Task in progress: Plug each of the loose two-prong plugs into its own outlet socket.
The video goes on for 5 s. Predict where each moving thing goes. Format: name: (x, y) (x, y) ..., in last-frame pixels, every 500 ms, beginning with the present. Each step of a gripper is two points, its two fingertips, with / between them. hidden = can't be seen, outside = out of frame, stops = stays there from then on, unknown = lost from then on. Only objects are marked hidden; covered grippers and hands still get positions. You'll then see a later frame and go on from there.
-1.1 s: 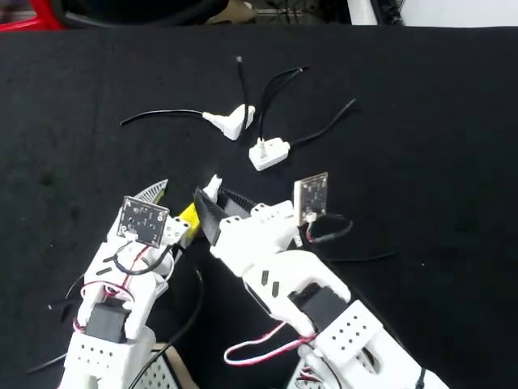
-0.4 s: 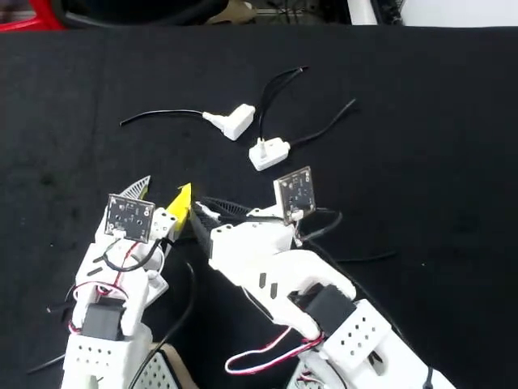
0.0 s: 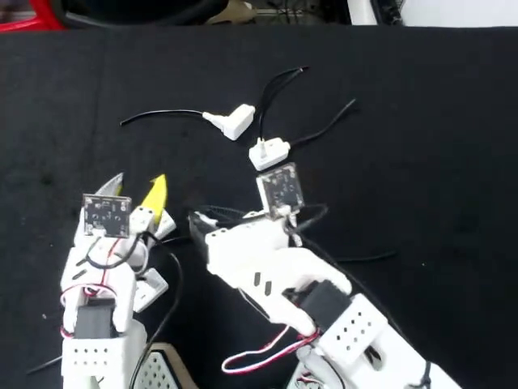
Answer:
white two-prong plug with black cord: (206, 220) hidden hidden hidden (163, 218) stops
left gripper: (123, 173)/(164, 174) (53, 221)/(91, 214) (50, 229)/(86, 220) (51, 229)/(87, 220) (52, 229)/(88, 220) (53, 229)/(90, 221) (57, 227)/(94, 220) (77, 222)/(115, 219) (97, 226)/(135, 225) (101, 240)/(140, 242) (106, 255)/(144, 258)
right gripper: (189, 214)/(199, 207) (163, 216)/(173, 209) (159, 224)/(168, 216) (157, 225)/(168, 216) (178, 221)/(193, 210) (255, 218)/(274, 209) (306, 220)/(324, 216) (310, 239)/(325, 235) (308, 256)/(322, 251) stops

